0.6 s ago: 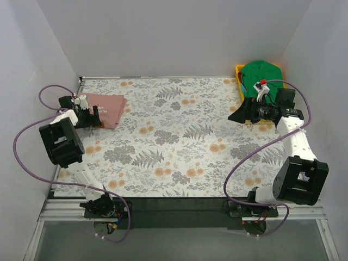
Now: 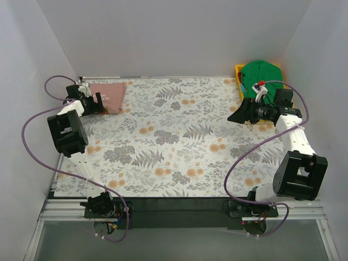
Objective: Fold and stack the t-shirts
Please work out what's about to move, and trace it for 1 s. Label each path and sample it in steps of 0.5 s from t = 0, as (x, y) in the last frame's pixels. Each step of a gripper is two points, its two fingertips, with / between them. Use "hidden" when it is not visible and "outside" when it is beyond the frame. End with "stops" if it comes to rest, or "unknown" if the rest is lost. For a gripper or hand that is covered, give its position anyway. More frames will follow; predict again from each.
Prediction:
robot's left gripper: (91, 114)/(106, 110) (93, 107)/(107, 103) (99, 105)/(114, 100)
robot's right gripper: (228, 118)/(238, 118) (227, 120)/(237, 120) (234, 110)/(246, 108)

